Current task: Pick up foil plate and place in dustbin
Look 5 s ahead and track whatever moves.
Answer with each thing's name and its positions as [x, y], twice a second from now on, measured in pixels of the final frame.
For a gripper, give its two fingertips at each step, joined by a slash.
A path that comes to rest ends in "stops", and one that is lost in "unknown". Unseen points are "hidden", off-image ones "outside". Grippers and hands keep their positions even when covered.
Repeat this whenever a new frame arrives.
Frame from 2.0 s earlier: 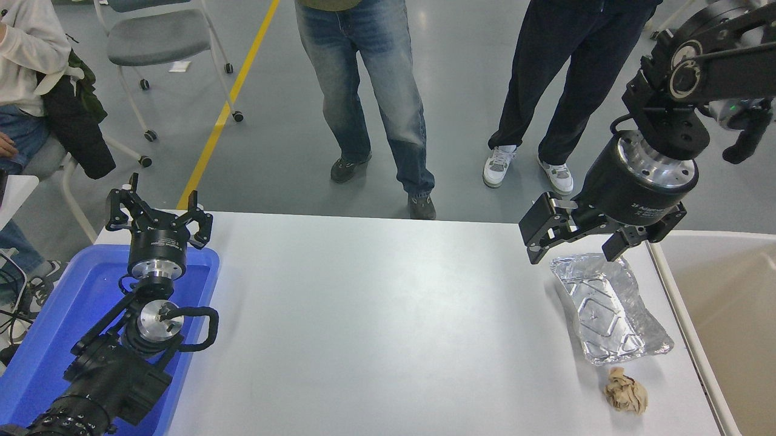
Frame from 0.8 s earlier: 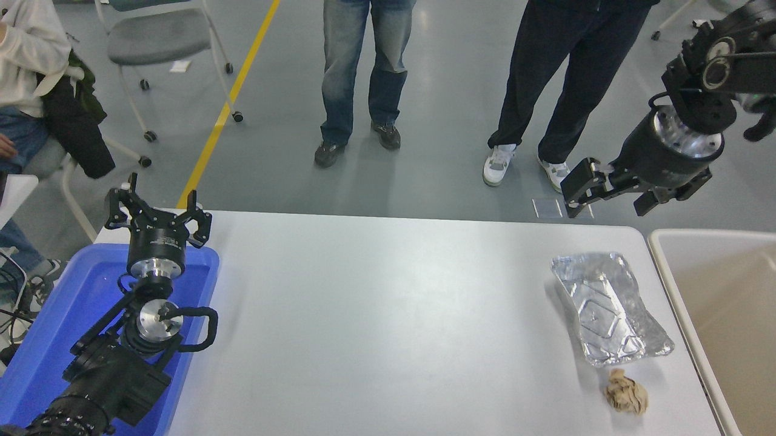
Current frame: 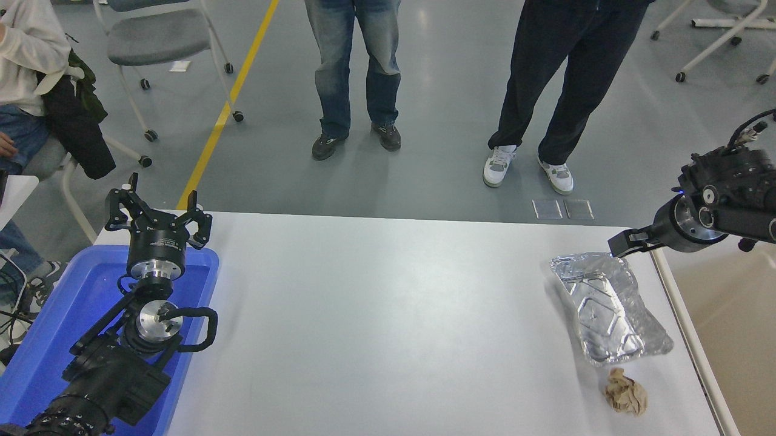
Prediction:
silver foil tray: [609, 309] [609, 309] [608, 309] [608, 309] [608, 309] [610, 310] [604, 303] [605, 280] [623, 231] [653, 171] [718, 128]
robot's right gripper: [624, 247]/[679, 239] [620, 271]/[671, 261] [625, 288]/[675, 278] [622, 303]/[670, 295] [625, 303]/[657, 298] [637, 305]/[637, 305] [635, 299]/[635, 299] [629, 276]/[629, 276] [654, 226]/[654, 226] [689, 165]/[689, 165] [759, 131]/[759, 131]

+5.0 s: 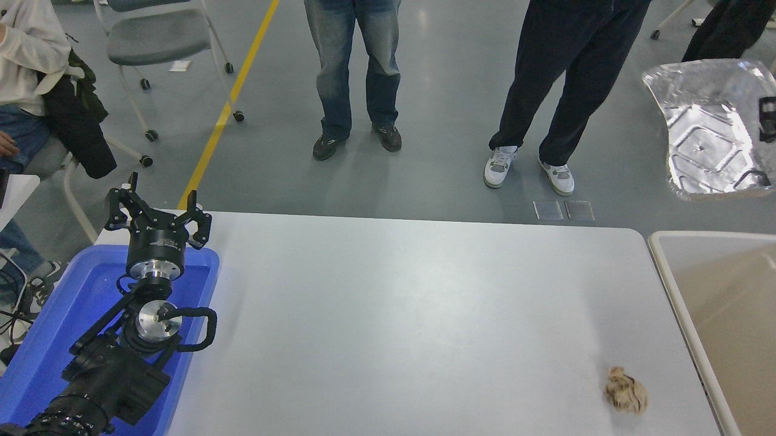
silver foil tray: [718, 128] hidden hidden [775, 291] [742, 340] hidden hidden hidden hidden hidden hidden
robot's right gripper: [756, 132]/[756, 132] outside outside outside outside outside outside [720, 172]/[735, 211] [672, 124]/[713, 156] [604, 131]/[662, 146] [561, 163]/[624, 162]

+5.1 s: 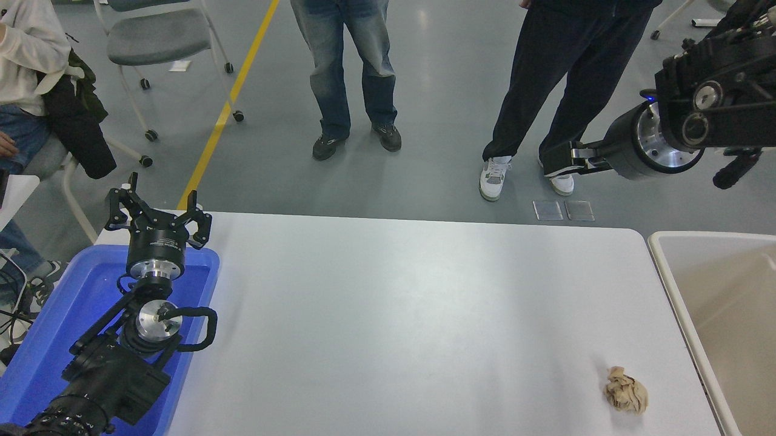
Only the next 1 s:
robot's right gripper: [557, 170]/[621, 168] [550, 201]/[617, 197] [561, 241]/[633, 237]

